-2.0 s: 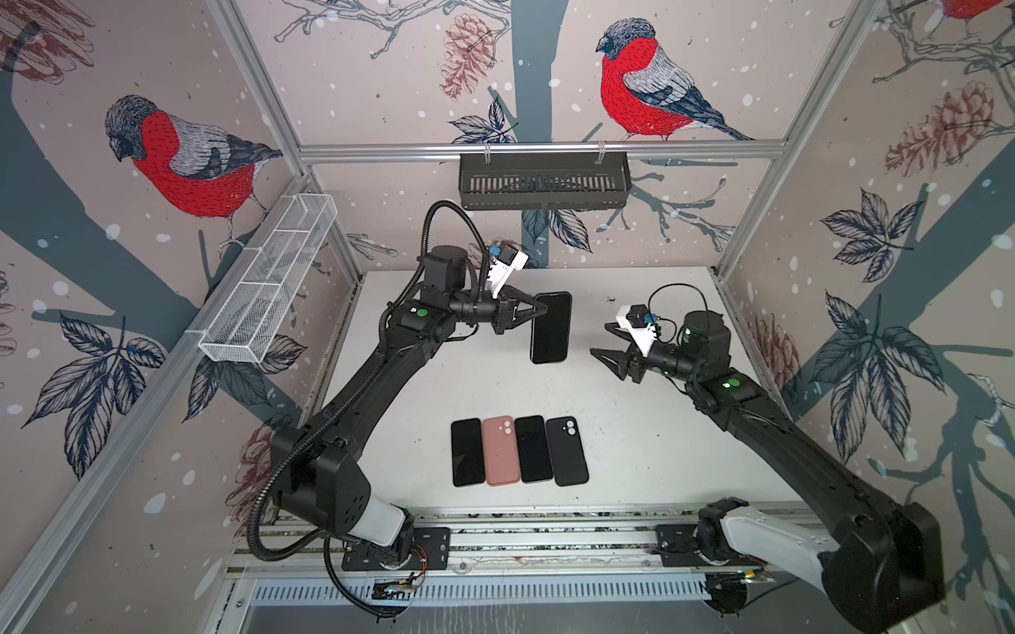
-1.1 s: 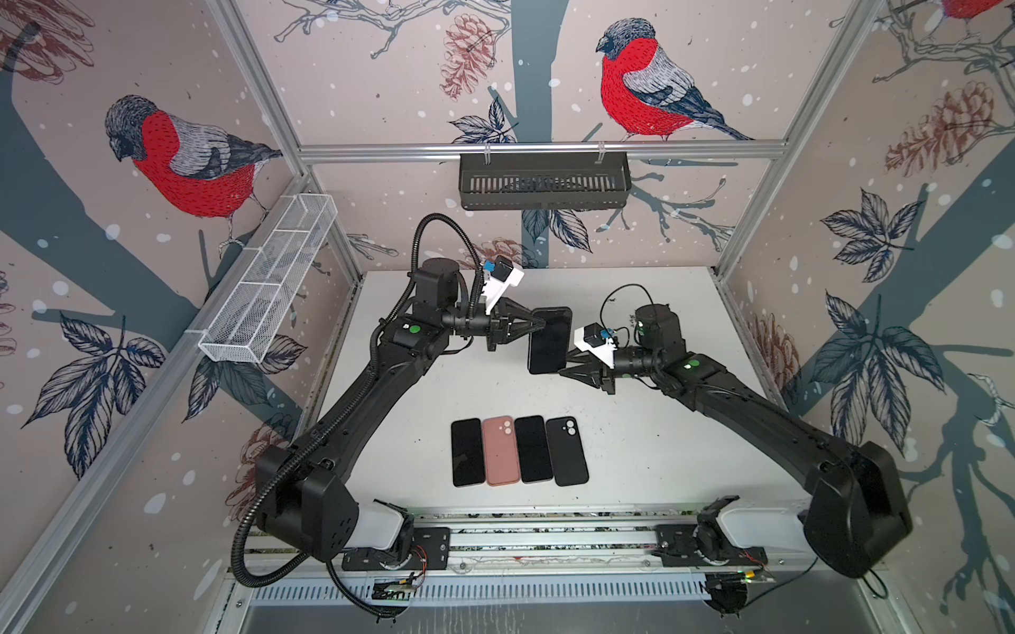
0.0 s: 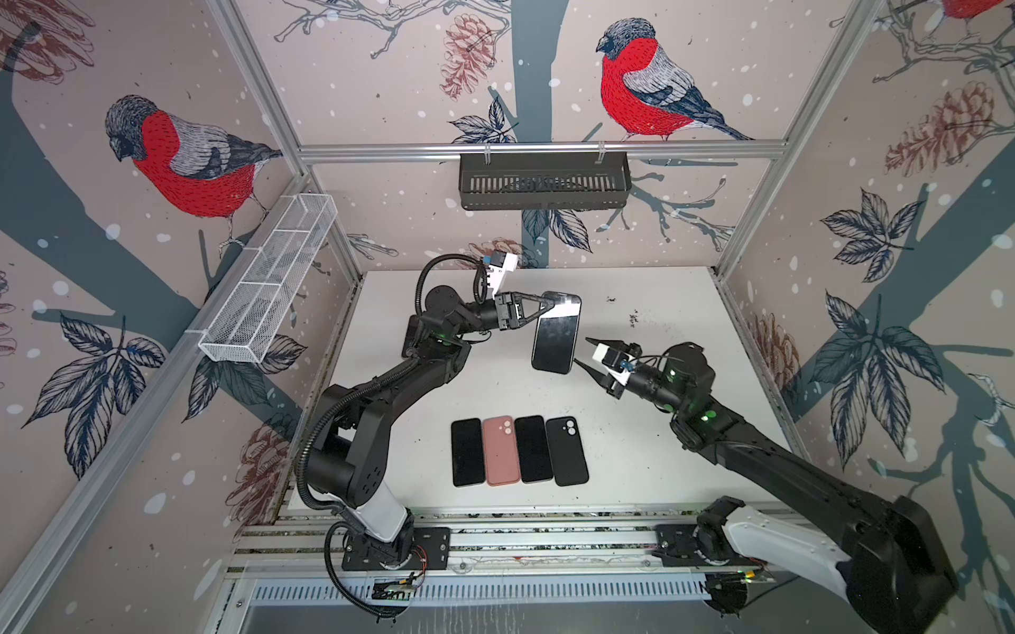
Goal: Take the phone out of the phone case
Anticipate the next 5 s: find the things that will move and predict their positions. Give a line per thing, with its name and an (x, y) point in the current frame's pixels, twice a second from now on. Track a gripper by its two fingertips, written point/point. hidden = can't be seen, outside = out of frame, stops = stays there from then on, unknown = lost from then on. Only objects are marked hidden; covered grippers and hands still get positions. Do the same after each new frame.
black smartphone: (555, 333) (561, 312) (562, 311) (561, 314) (561, 318) (560, 321) (561, 323) (561, 322) (562, 324) (564, 325) (565, 335)
black phone case: (555, 333) (561, 312) (562, 311) (561, 314) (561, 318) (560, 321) (561, 323) (561, 322) (562, 324) (564, 325) (565, 335)
robot's left gripper: (553, 303)/(553, 303) (551, 283)/(550, 282) (555, 281)/(554, 280) (557, 283)/(557, 282) (557, 290)/(558, 289) (555, 295)/(555, 293) (557, 294)/(556, 292) (555, 292)/(555, 291) (555, 295)/(555, 293) (556, 294)/(556, 293) (561, 308)/(561, 307)
robot's right gripper: (575, 361)/(586, 341) (586, 350)/(594, 340) (582, 353)/(588, 344) (574, 358)/(580, 349) (567, 358)/(571, 351) (568, 366)/(573, 357) (569, 366)/(576, 357) (566, 383)/(572, 369) (567, 371)/(572, 358) (570, 366)/(575, 355) (573, 357)/(575, 352)

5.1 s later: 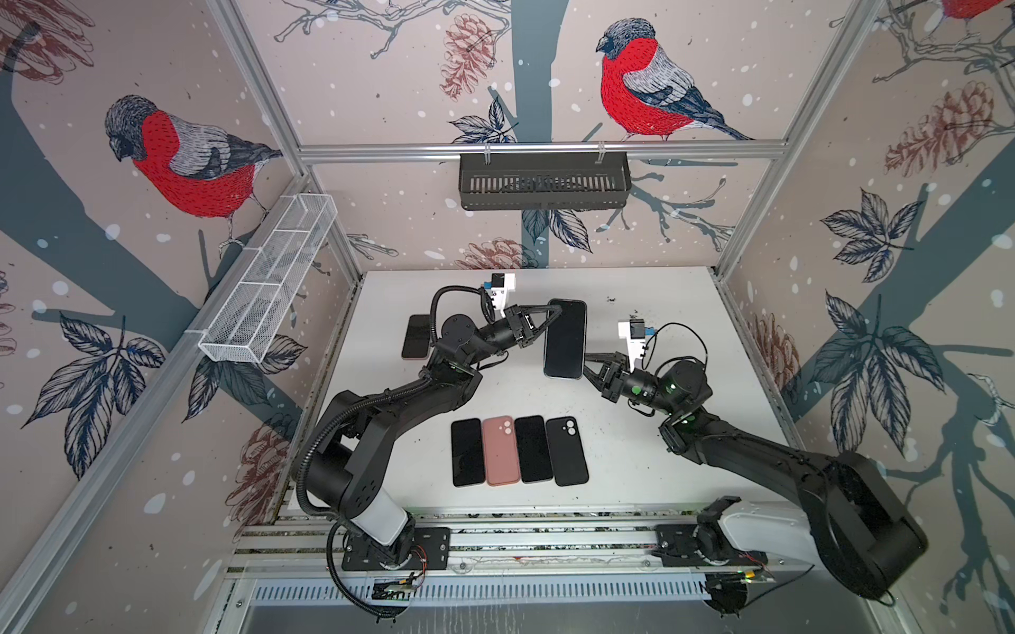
black smartphone: (565, 338) (576, 346) (585, 353) (582, 359) (554, 362) (492, 364) (463, 372) stops
black phone case: (565, 338) (577, 347) (586, 355) (585, 361) (571, 361) (537, 357) (515, 364) (503, 375) (492, 376) stops
robot's left gripper: (560, 310)/(560, 309) (531, 314)/(546, 302) (567, 337)/(593, 349) (570, 361)/(588, 373) (548, 365)/(551, 367) (468, 371)/(471, 372) (462, 381)/(466, 383) (451, 365)/(484, 372) (418, 366)/(457, 358) (418, 362)/(455, 351) (398, 347)/(434, 333)
robot's right gripper: (572, 358)/(573, 357) (591, 352)/(592, 352) (588, 364)/(589, 365) (587, 368)/(587, 368) (576, 373)/(576, 373) (552, 372)/(553, 373) (515, 379)/(515, 379) (506, 389)/(506, 389) (499, 387)/(501, 388) (493, 380)/(500, 384) (505, 376)/(529, 380)

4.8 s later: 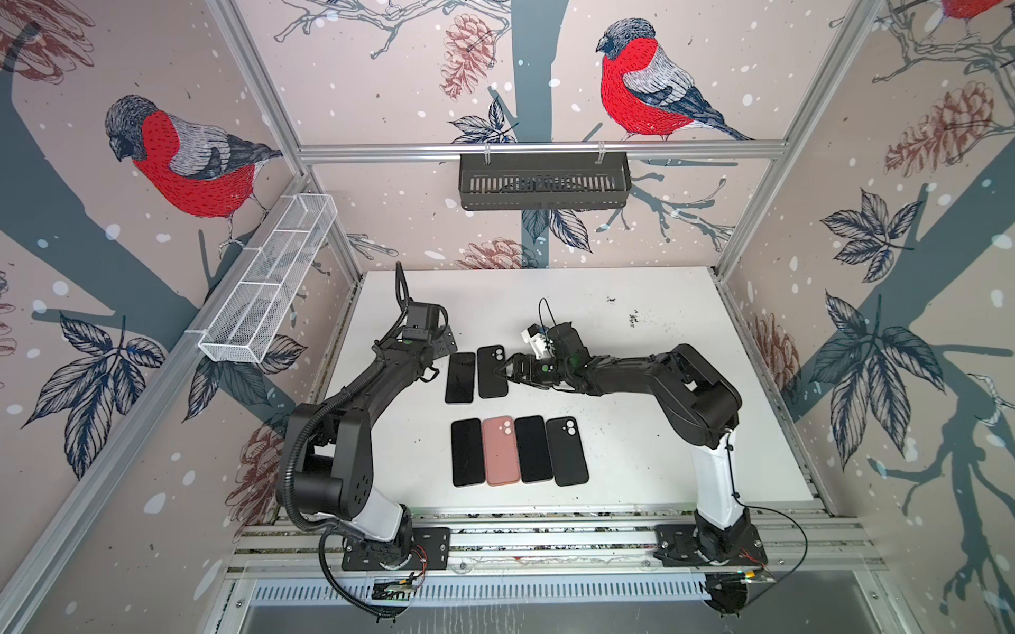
robot's left gripper: (408, 351)/(444, 338) (399, 340)/(434, 330) (400, 343)/(433, 337) (406, 333)/(435, 328) (406, 332)/(430, 329) (398, 345)/(429, 338) (394, 341)/(425, 333) (390, 345)/(423, 335) (389, 348)/(422, 339) (396, 343)/(418, 338) (406, 344)/(428, 334)
robot's right gripper: (495, 373)/(516, 378) (511, 374)/(537, 371) (514, 368)/(541, 363) (513, 370)/(540, 366) (512, 372)/(539, 367) (506, 366)/(532, 362) (506, 371)/(531, 366) (504, 372)/(529, 368) (502, 374)/(527, 370) (478, 368)/(503, 364) (447, 368)/(470, 365)

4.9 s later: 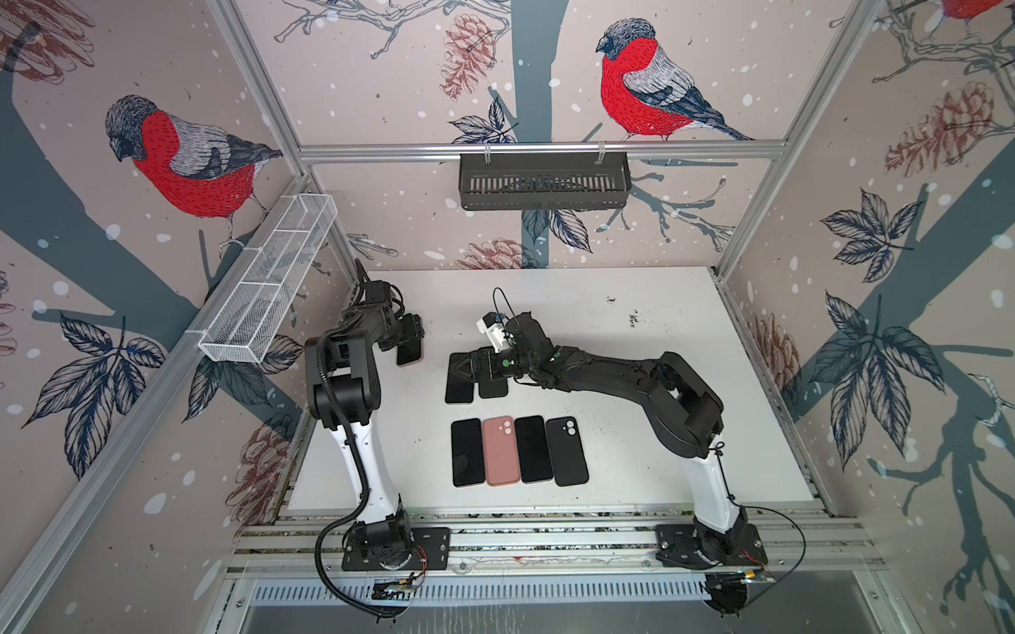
phone in pink case: (409, 341) (427, 347) (447, 342) (544, 313) (595, 317) (604, 328) (590, 342) (584, 341) (565, 268) stops
robot's left gripper: (401, 343)/(424, 335) (420, 348)/(440, 335) (438, 341)/(460, 330) (456, 310)/(484, 304) (565, 288)/(577, 314) (577, 317)/(579, 344) (582, 322)/(581, 335) (576, 326)/(576, 328) (543, 265)/(543, 264) (551, 269)/(550, 267) (550, 273)/(549, 271)
robot's right gripper: (452, 369)/(475, 366) (437, 363)/(456, 361) (445, 356)/(452, 356) (522, 342)/(524, 342) (608, 335)/(609, 333) (603, 343)/(604, 340) (588, 360)/(589, 356) (586, 361)/(591, 342) (611, 326)/(622, 317) (608, 322)/(610, 315) (601, 315)/(600, 309)

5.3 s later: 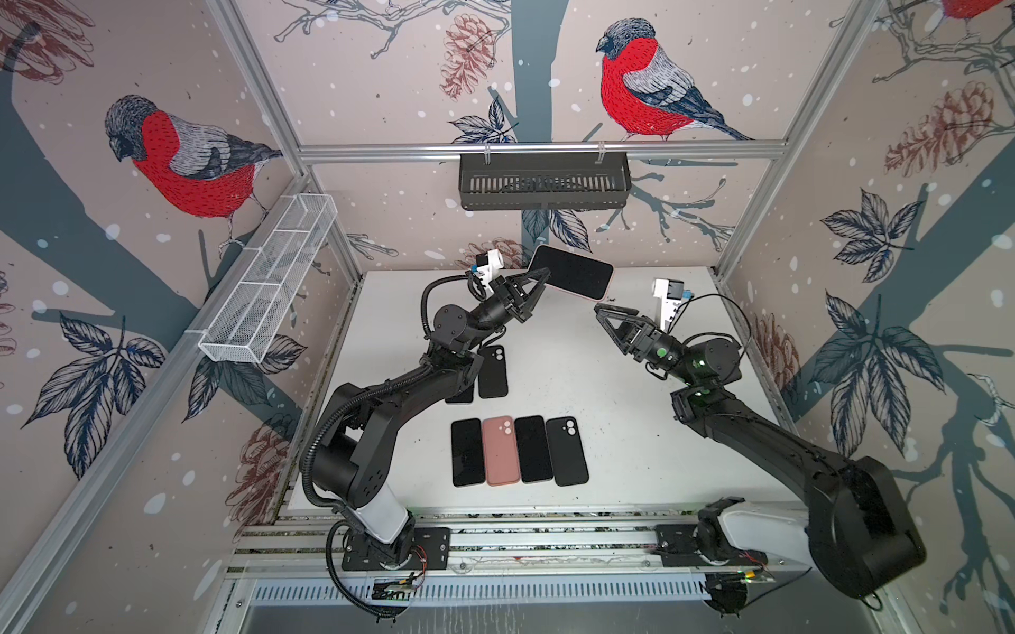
phone in pink case: (571, 273) (570, 275) (570, 276) (570, 275) (571, 275) (572, 280) (574, 282) (573, 284) (573, 285) (571, 295) (560, 300)
robot's left gripper: (550, 272)/(549, 270) (549, 273)/(549, 271) (549, 276)/(548, 274) (549, 275)/(548, 274) (551, 276)/(550, 275) (551, 278)/(551, 277) (552, 281)/(552, 279) (552, 282)/(552, 281) (554, 285)/(553, 283) (548, 291)/(548, 289) (539, 296)/(538, 294)
robot's right gripper: (599, 314)/(597, 307) (597, 308)/(594, 304) (594, 306)/(592, 305) (593, 306)/(593, 306) (593, 310)/(593, 310) (599, 318)/(595, 312) (598, 314)/(595, 310) (596, 314)/(596, 313) (591, 320)/(591, 317) (596, 316)/(599, 310) (625, 304)/(634, 294)

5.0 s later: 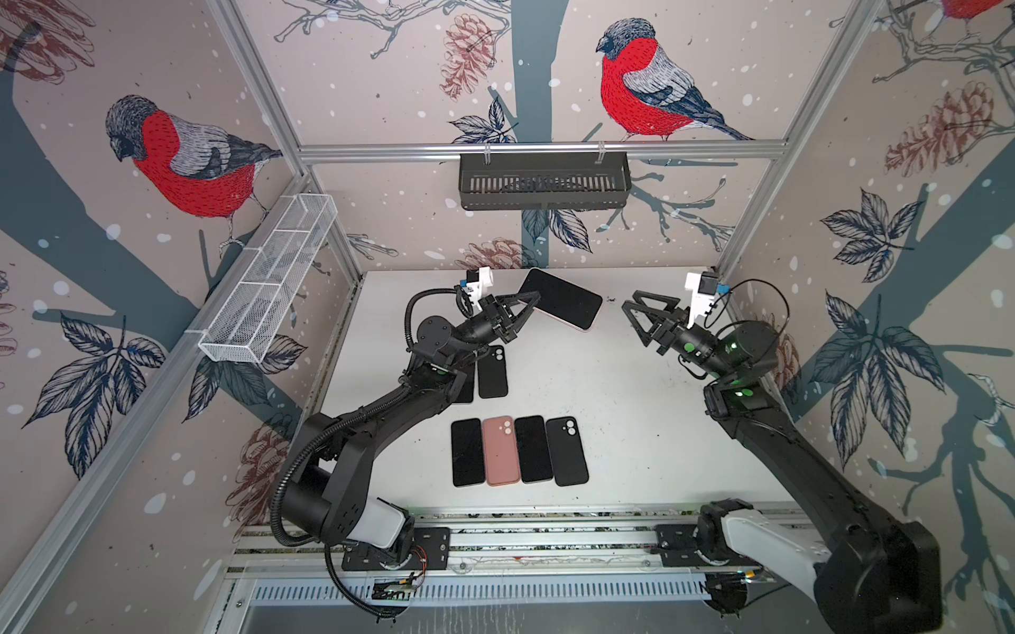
robot's right gripper: (625, 304)/(634, 294) (585, 339)/(591, 323) (585, 340)/(591, 323) (587, 341)/(592, 321) (587, 331)/(592, 317) (601, 318)/(613, 311) (630, 307)/(633, 303) (617, 311)/(613, 311) (609, 314)/(606, 314) (607, 315)/(605, 316) (603, 300)/(601, 302)

